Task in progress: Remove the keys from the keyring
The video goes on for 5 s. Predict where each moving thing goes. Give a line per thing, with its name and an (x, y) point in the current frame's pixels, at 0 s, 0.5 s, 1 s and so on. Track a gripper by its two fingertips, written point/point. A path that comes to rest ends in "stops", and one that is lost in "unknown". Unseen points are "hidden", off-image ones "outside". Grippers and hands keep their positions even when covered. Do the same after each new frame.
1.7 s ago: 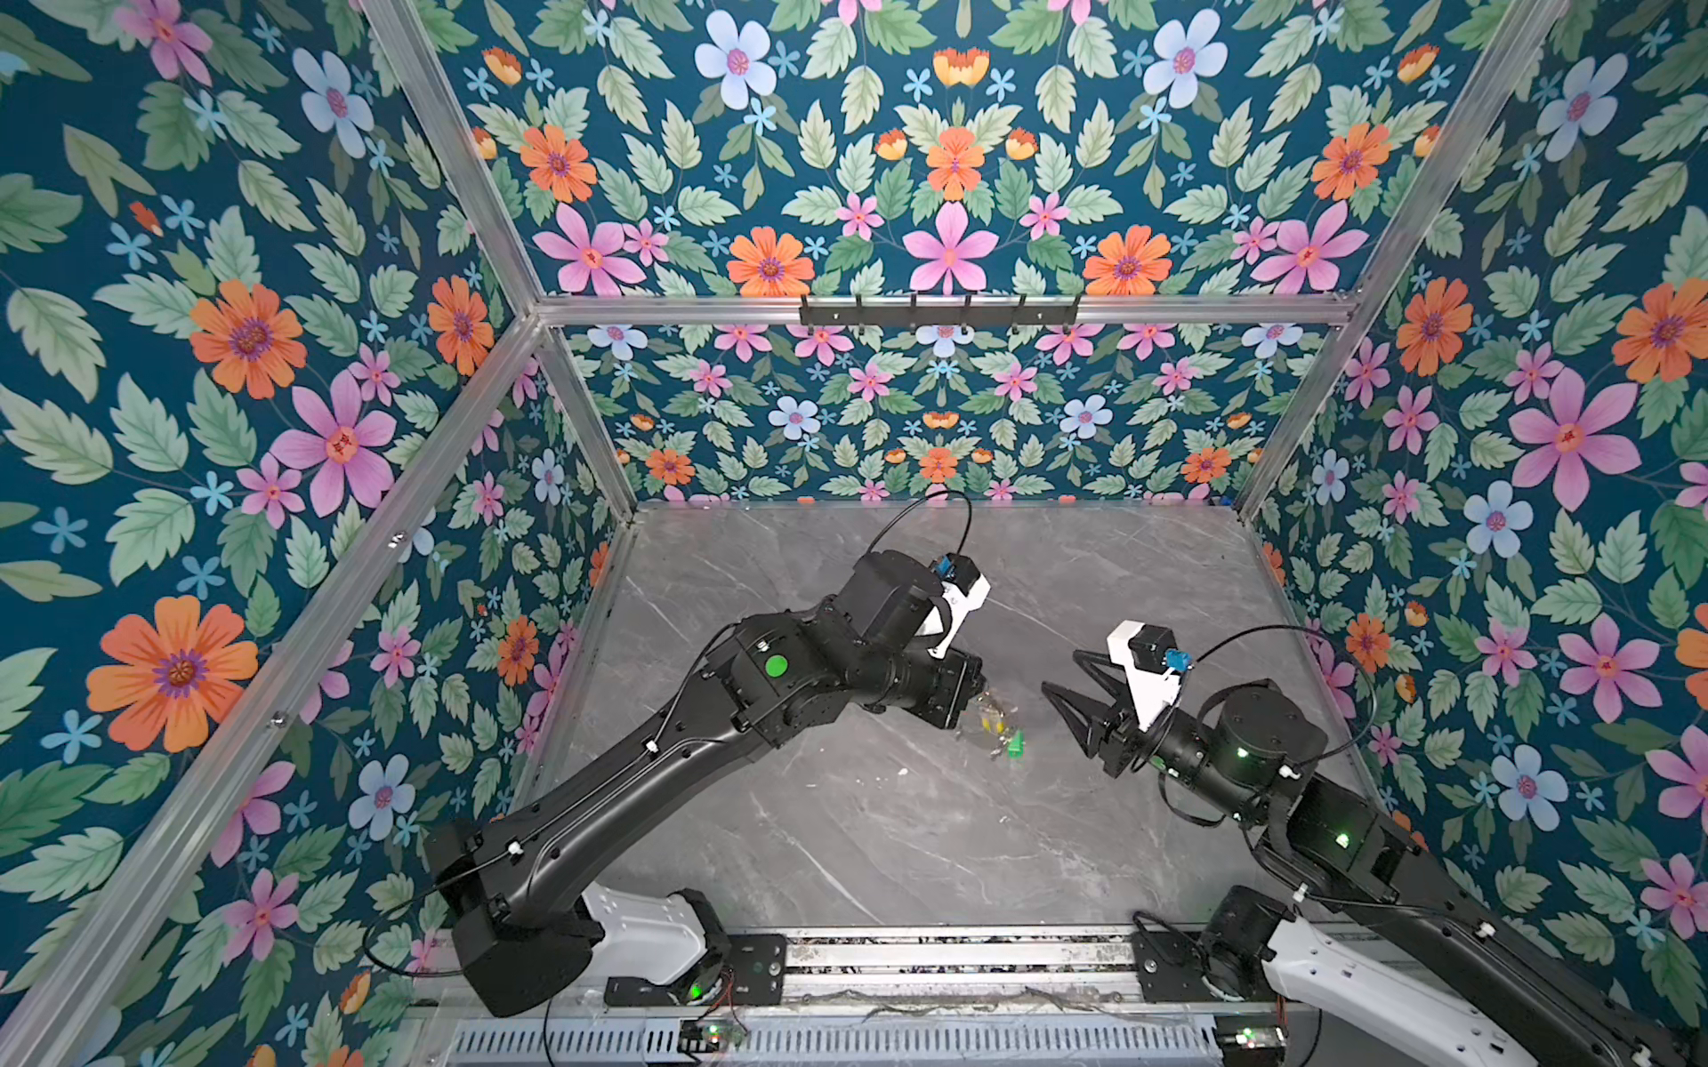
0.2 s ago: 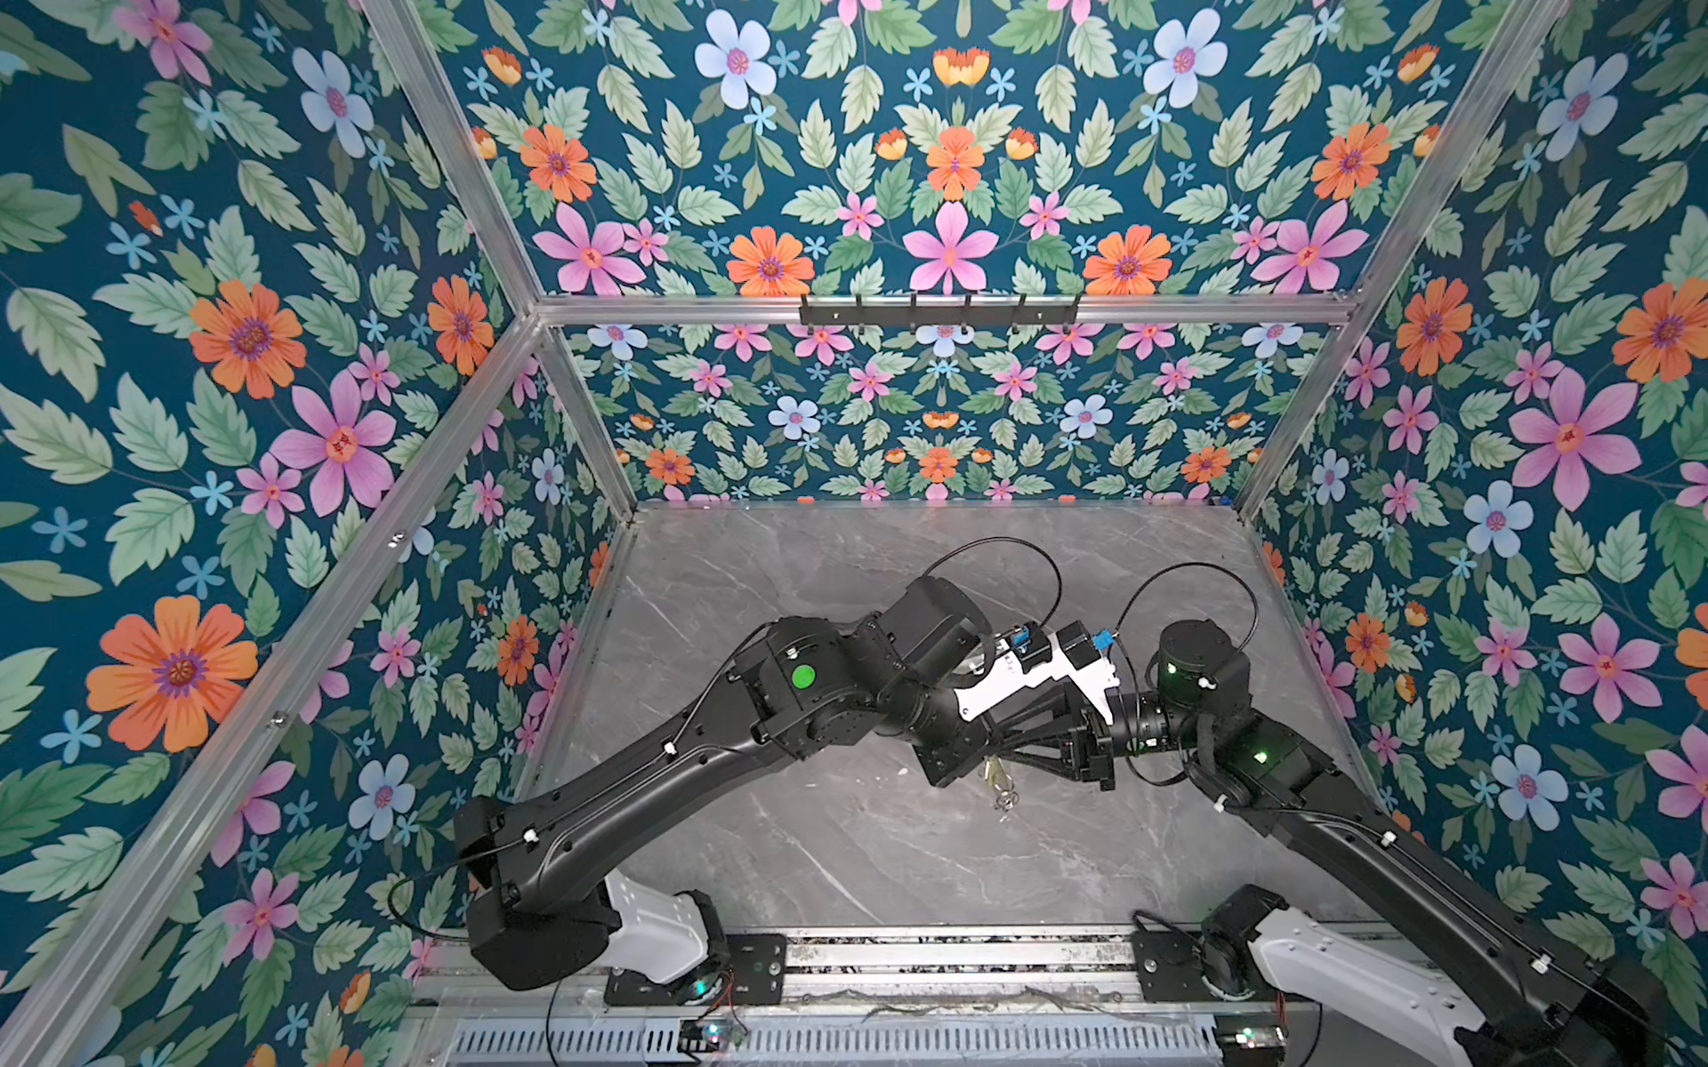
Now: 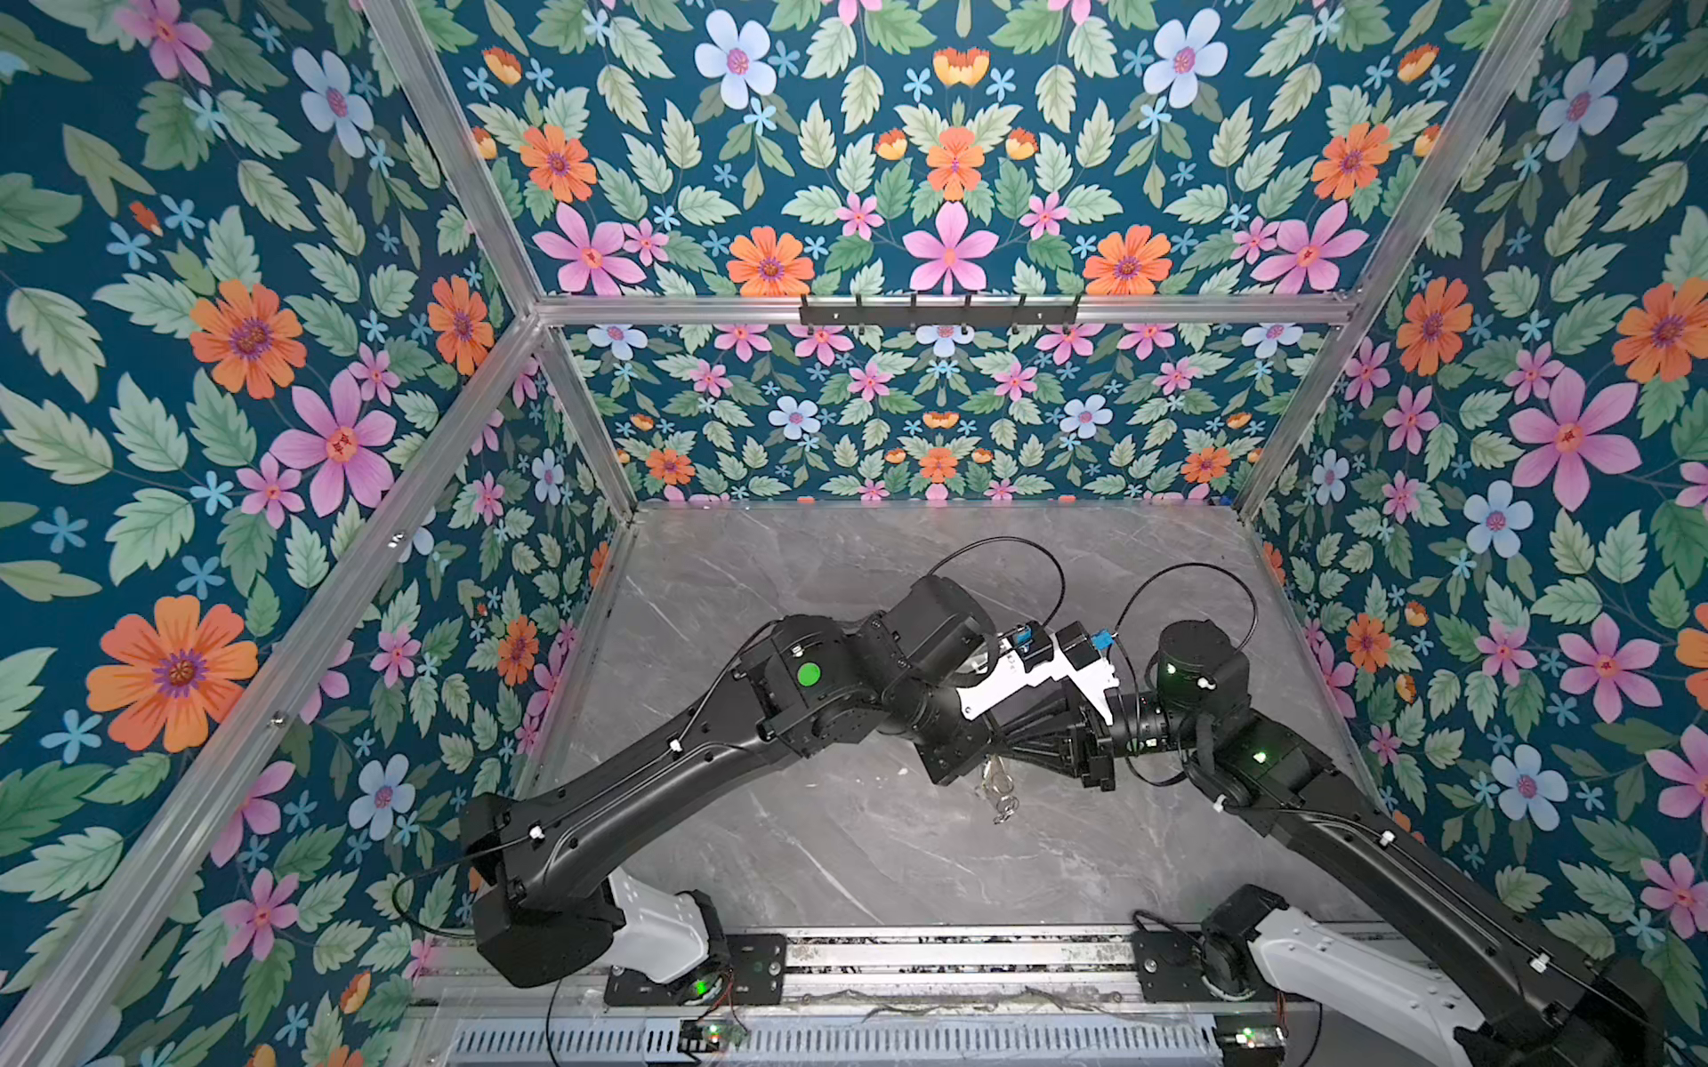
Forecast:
large metal keyring with red grip: (998, 779) (998, 775) (998, 750) (1003, 726) (1022, 716) (1042, 714) (1037, 719) (1015, 734) stops
key with yellow tag: (993, 776) (993, 780) (994, 751) (1002, 721) (1015, 713) (1023, 711) (1020, 716) (1006, 729) stops
robot's left gripper: (1000, 744)/(1000, 744) (998, 739)/(998, 740) (970, 700)/(983, 715) (982, 695)/(1001, 720) (1006, 706)/(1006, 706) (1027, 703)/(1027, 703) (1003, 702)/(1016, 719) (946, 675)/(959, 695) (975, 689)/(982, 714) (986, 691)/(990, 708) (990, 693)/(993, 703)
robot's right gripper: (997, 746)/(995, 738) (995, 742)/(995, 741) (1004, 705)/(1004, 705) (1016, 688)/(1016, 687) (1020, 679)/(1020, 678) (1015, 679)/(1015, 679) (1028, 682)/(1028, 681) (1014, 704)/(1013, 703) stops

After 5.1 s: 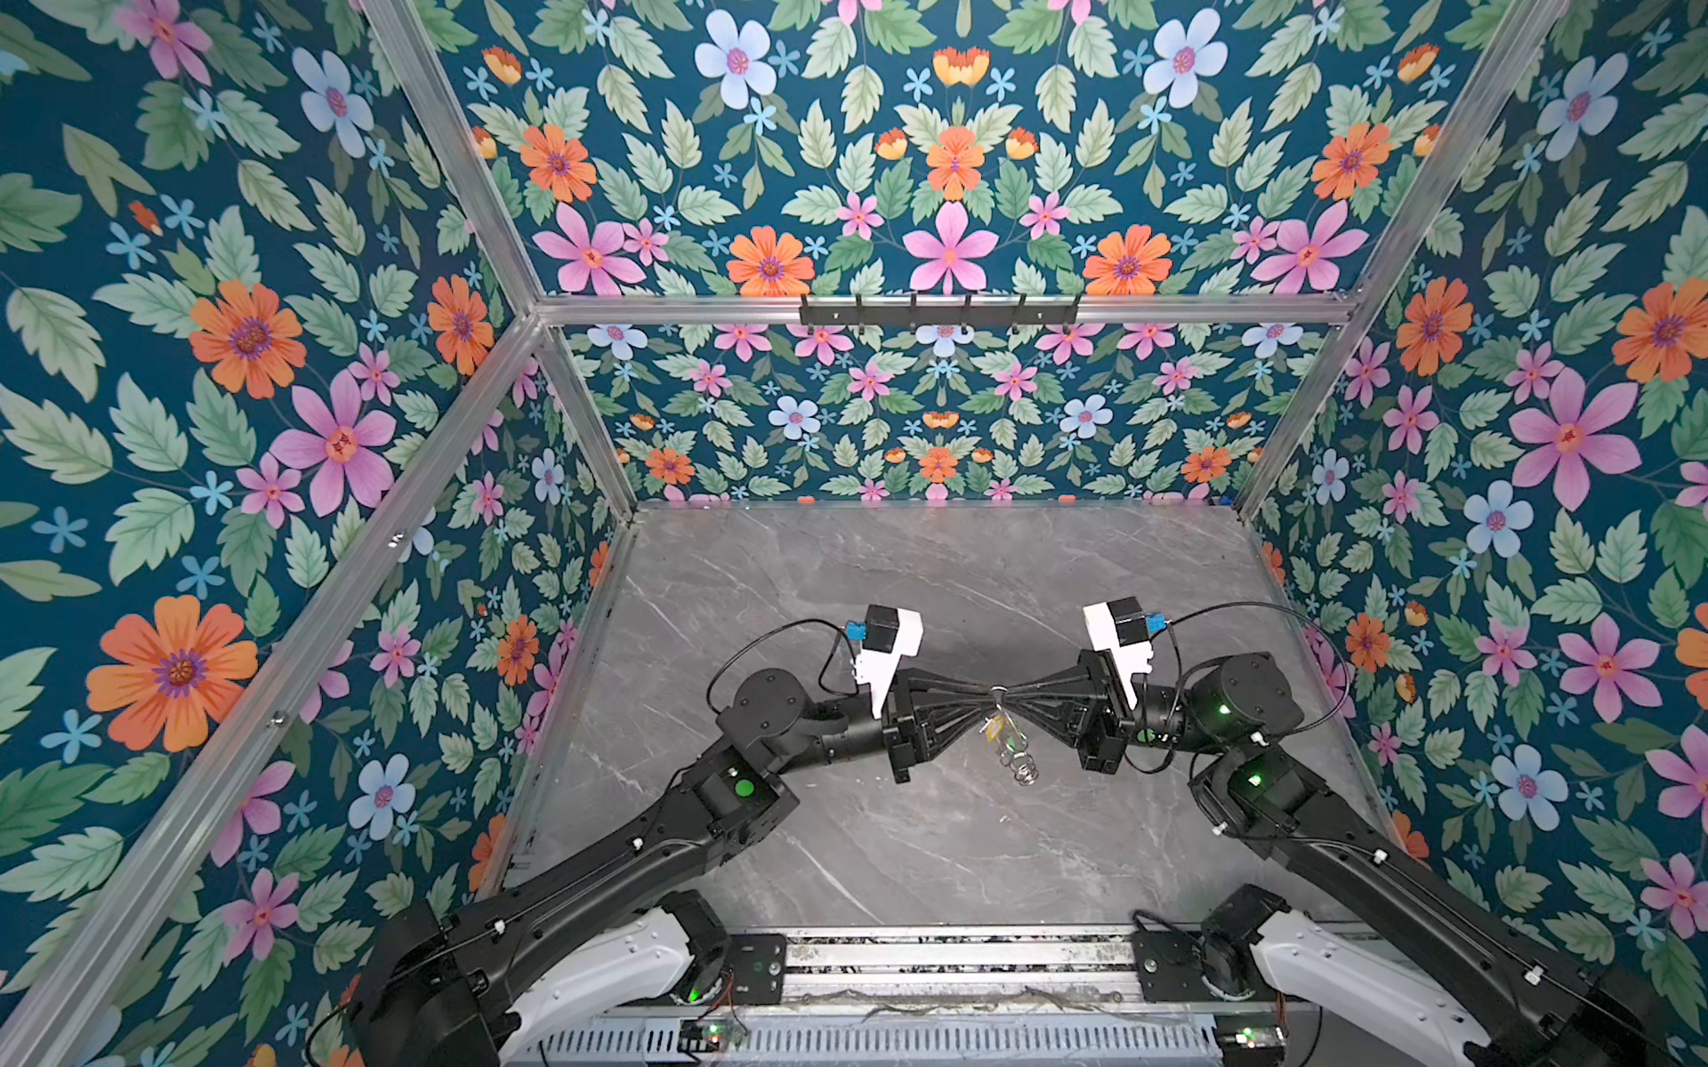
large metal keyring with red grip: (1011, 736) (993, 732) (984, 752) (980, 762) (977, 770) (979, 760) (979, 734) (985, 739) stops
key with yellow tag: (995, 728) (996, 742) (979, 763) (978, 766) (977, 766) (979, 754) (979, 736) (982, 734) (987, 734) stops
robot's left gripper: (992, 695)/(995, 704) (992, 687)/(992, 688) (983, 714)/(984, 714) (983, 733)/(983, 733) (987, 736)/(987, 737) (953, 710)/(967, 732) (960, 704)/(972, 724) (977, 706)/(979, 709) (984, 709)/(984, 709) (997, 710)/(997, 710) (993, 718)/(1000, 731)
robot's right gripper: (1004, 695)/(1004, 694) (1019, 708)/(1019, 682) (1004, 724)/(1004, 698) (995, 735)/(991, 721) (983, 741)/(983, 739) (992, 728)/(992, 727) (992, 704)/(992, 703) (993, 705)/(993, 704) (996, 704)/(996, 703) (1000, 696)/(1000, 696) (1005, 687)/(1005, 686)

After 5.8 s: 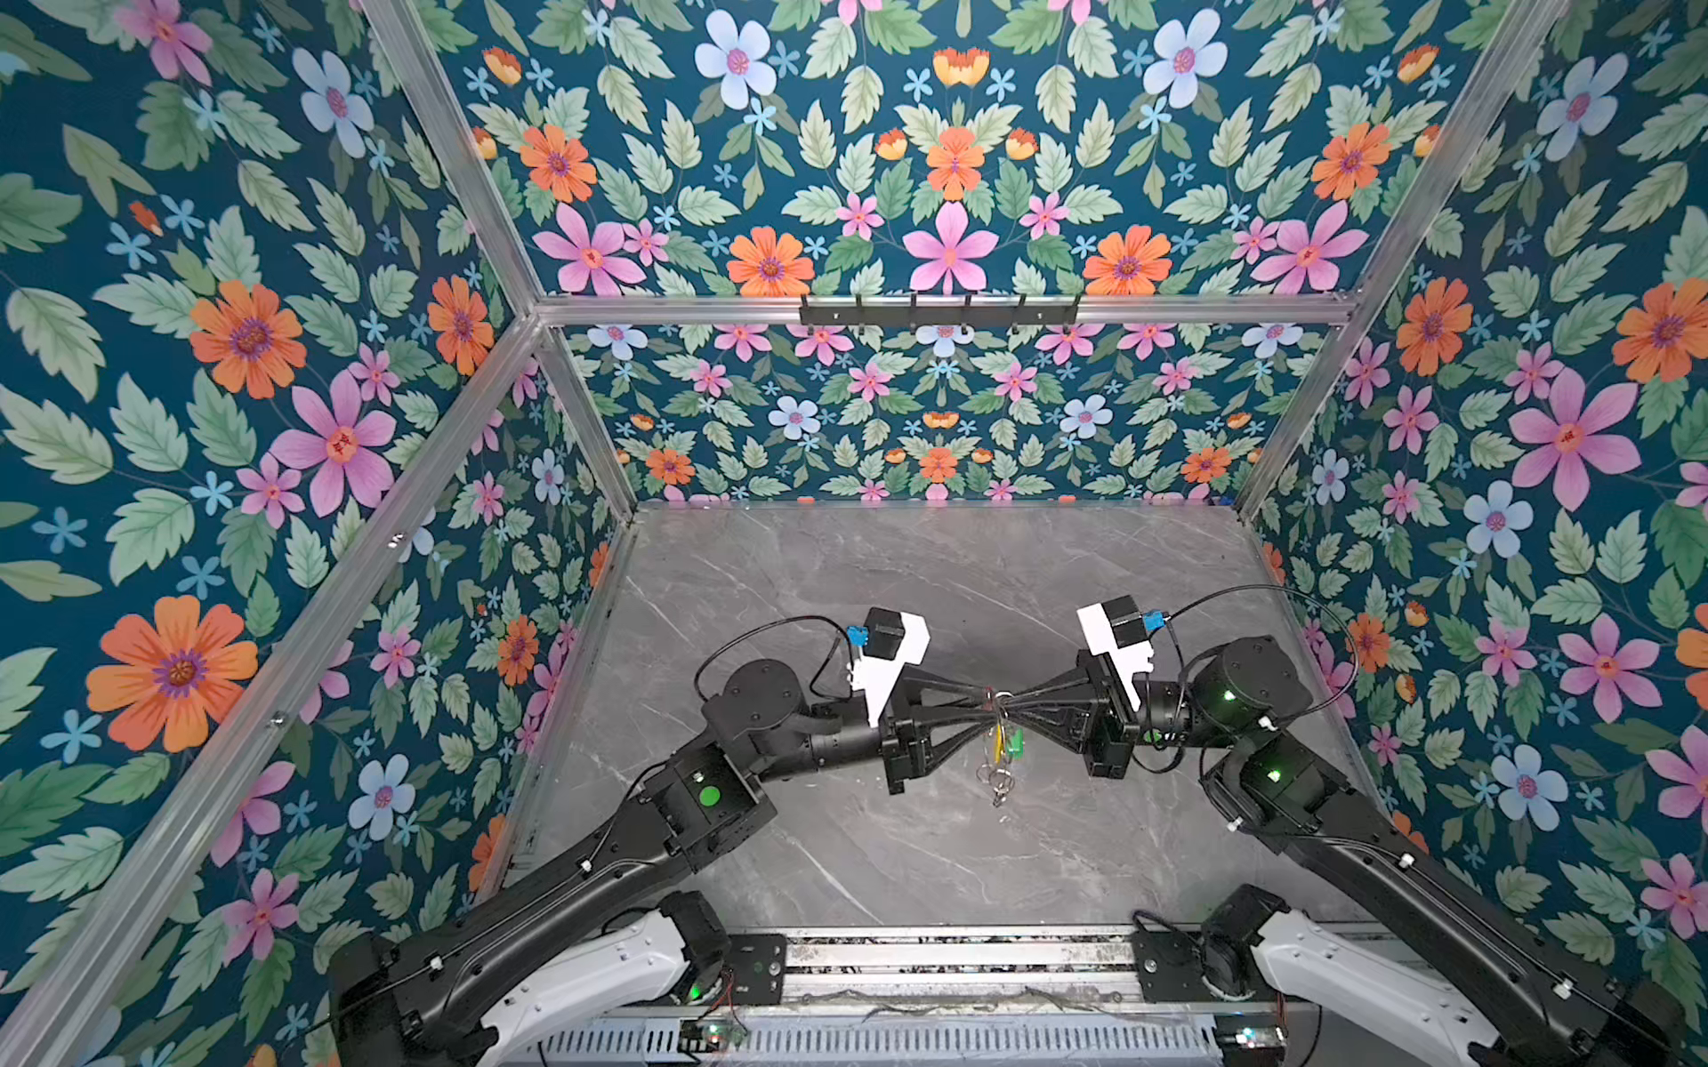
robot's left gripper: (989, 697)/(996, 719) (998, 701)/(1003, 714) (999, 703)/(999, 703) (991, 714)/(991, 715) (993, 737)/(993, 737) (992, 742)/(992, 742) (961, 713)/(973, 738) (954, 706)/(971, 732) (960, 691)/(980, 719) (970, 697)/(986, 721) (977, 710)/(979, 713)
robot's right gripper: (1003, 706)/(1003, 705) (1000, 707)/(999, 706) (1011, 723)/(1008, 705) (1020, 708)/(1018, 686) (1000, 742)/(996, 729) (997, 737)/(997, 736) (992, 728)/(992, 727) (995, 697)/(995, 696) stops

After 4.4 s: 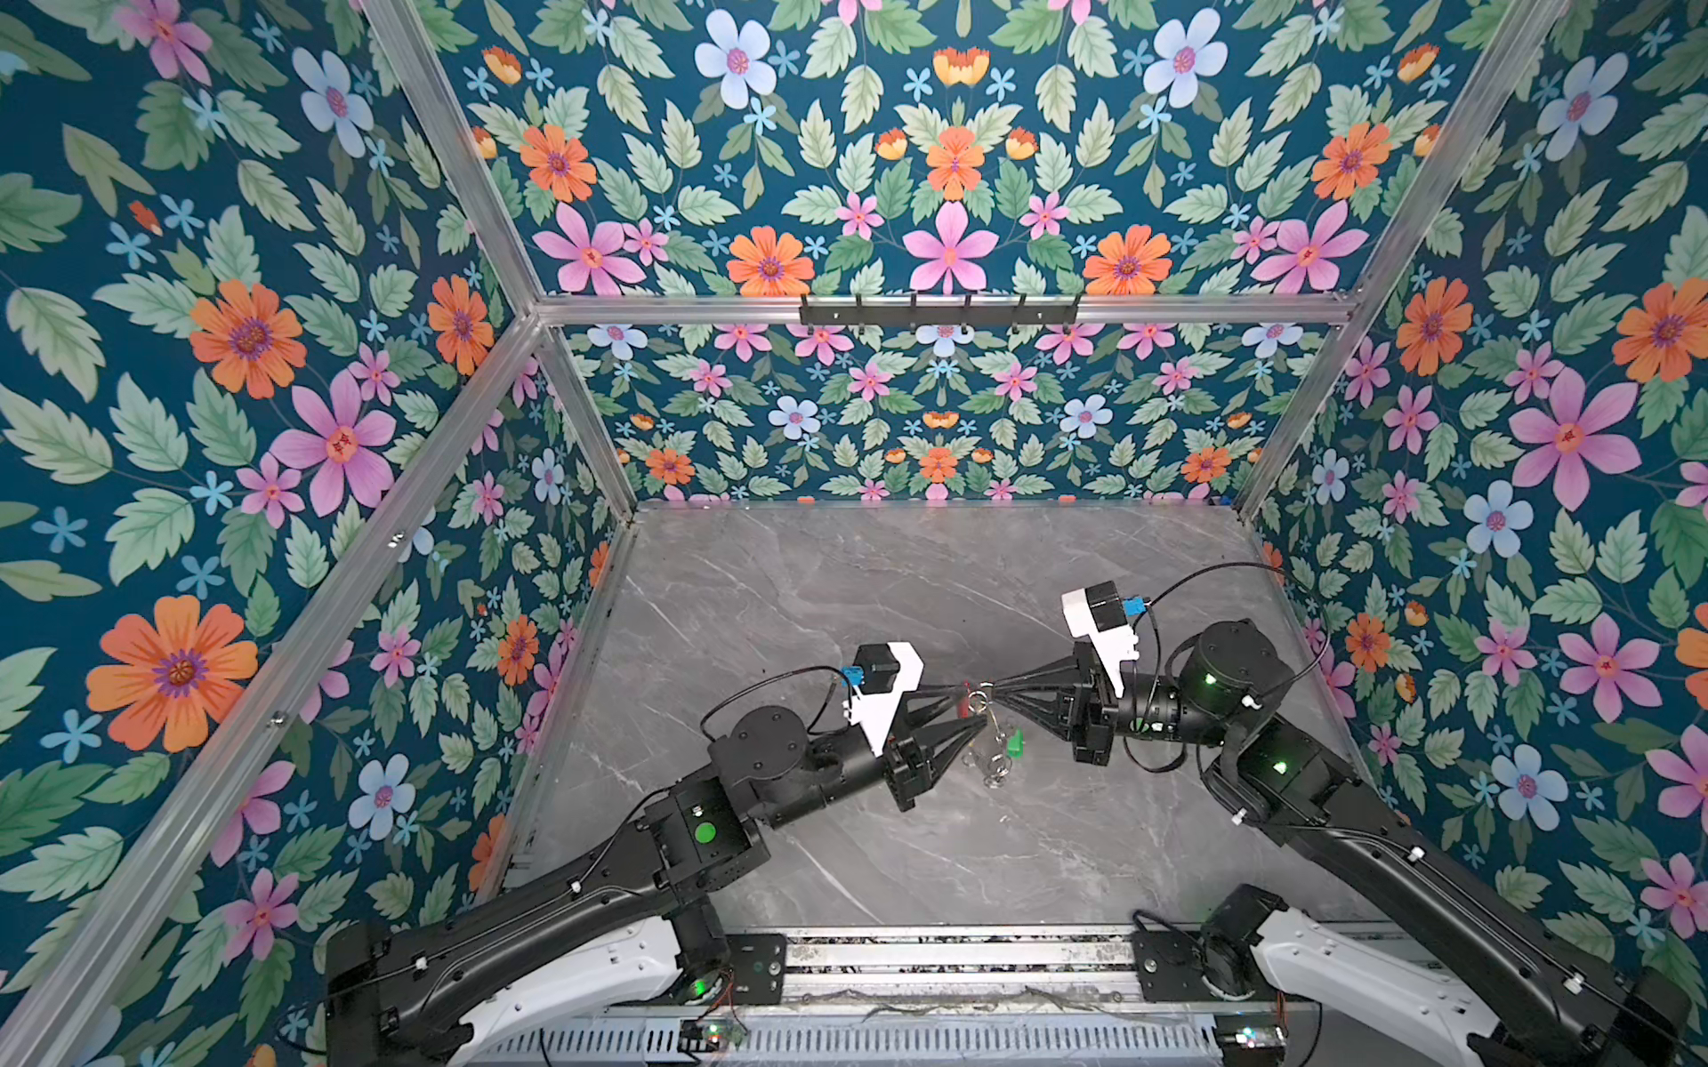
large metal keyring with red grip: (987, 736) (987, 736) (1003, 747) (1006, 729) (965, 744) (941, 789) (909, 779) (897, 769) stops
key with yellow tag: (990, 726) (993, 723) (998, 720) (999, 731) (939, 736) (839, 754) hidden hidden (811, 763) stops
robot's left gripper: (968, 693)/(986, 720) (974, 706)/(981, 716) (992, 718)/(993, 719) (1011, 734)/(1012, 735) (931, 738)/(932, 739) (829, 746)/(830, 746) (794, 750)/(843, 738) (777, 703)/(836, 694) (728, 670)/(800, 655) (632, 694)/(698, 661) (629, 678)/(692, 647)
robot's right gripper: (993, 691)/(993, 690) (994, 688)/(994, 688) (990, 689)/(990, 688) (987, 682)/(987, 682) (997, 712)/(997, 712) (953, 763)/(953, 763) (910, 712)/(911, 712) (915, 699)/(948, 691) (981, 661)/(1031, 646) (1158, 637)/(1229, 653) (1153, 667)/(1214, 680)

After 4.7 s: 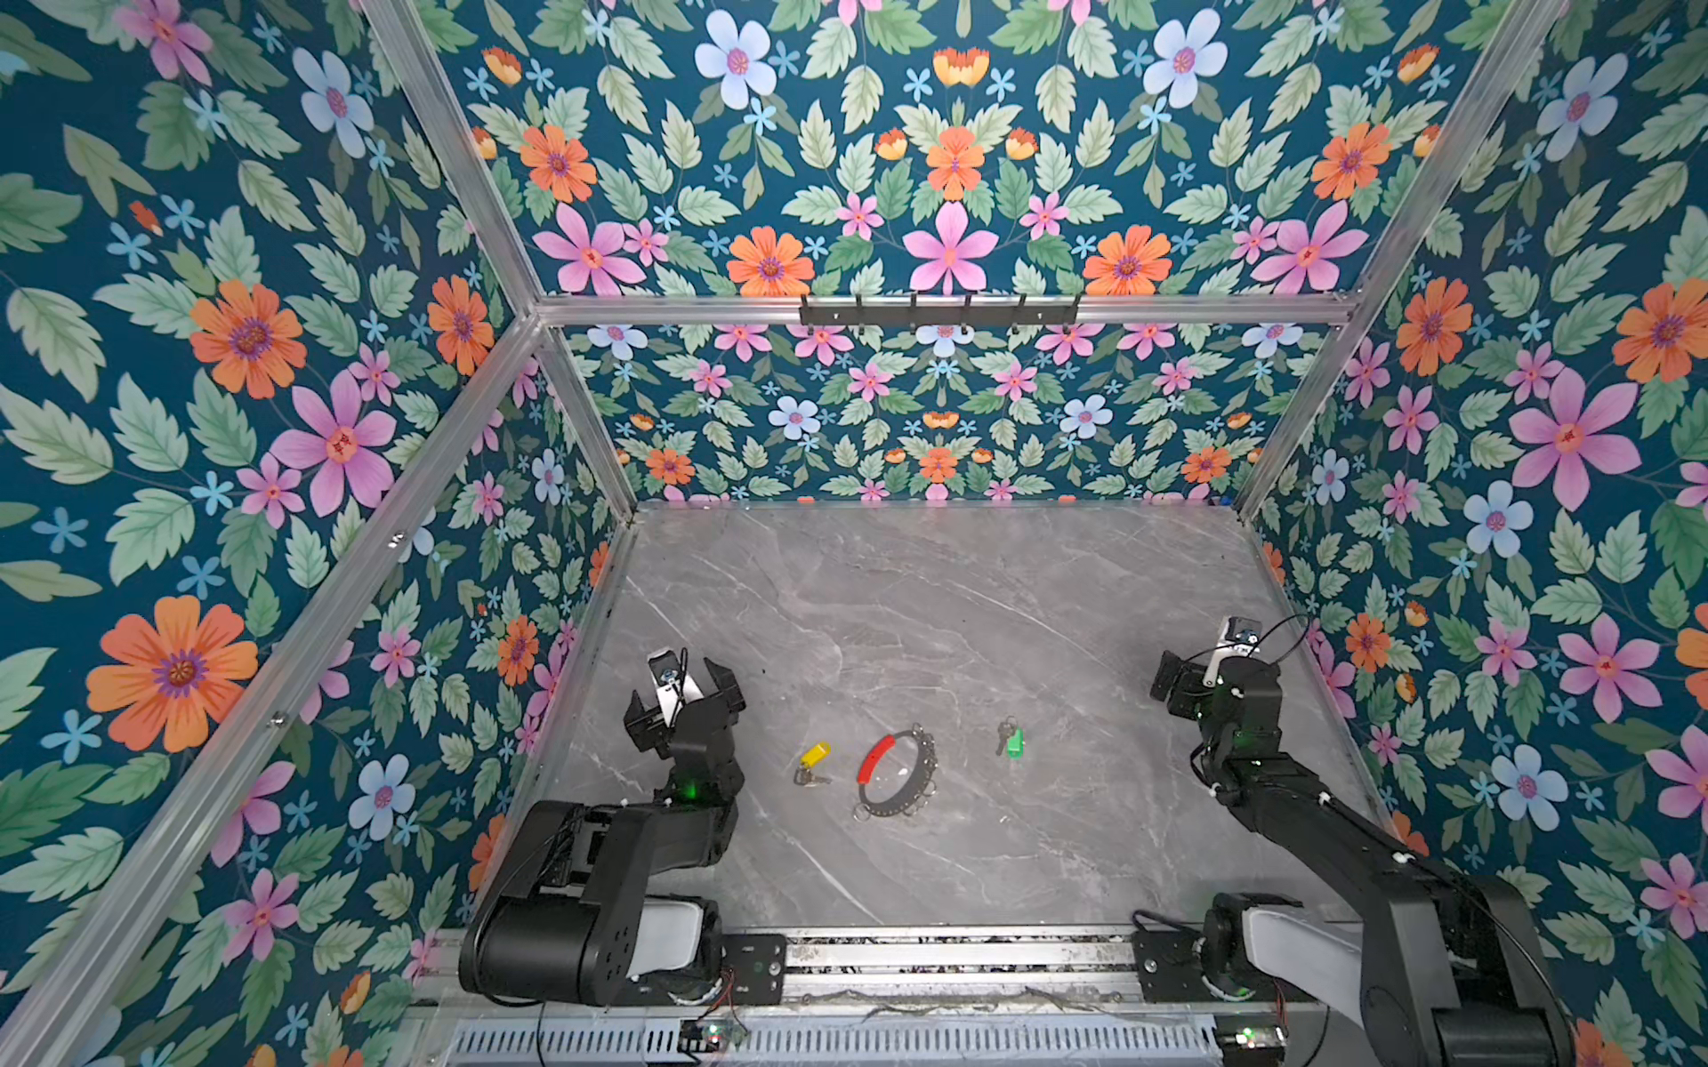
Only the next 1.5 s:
robot's left gripper: (637, 692)/(702, 663) (632, 673)/(696, 645) (662, 655)/(726, 640) (661, 653)/(727, 639)
robot's right gripper: (1167, 656)/(1233, 673) (1146, 653)/(1206, 662) stops

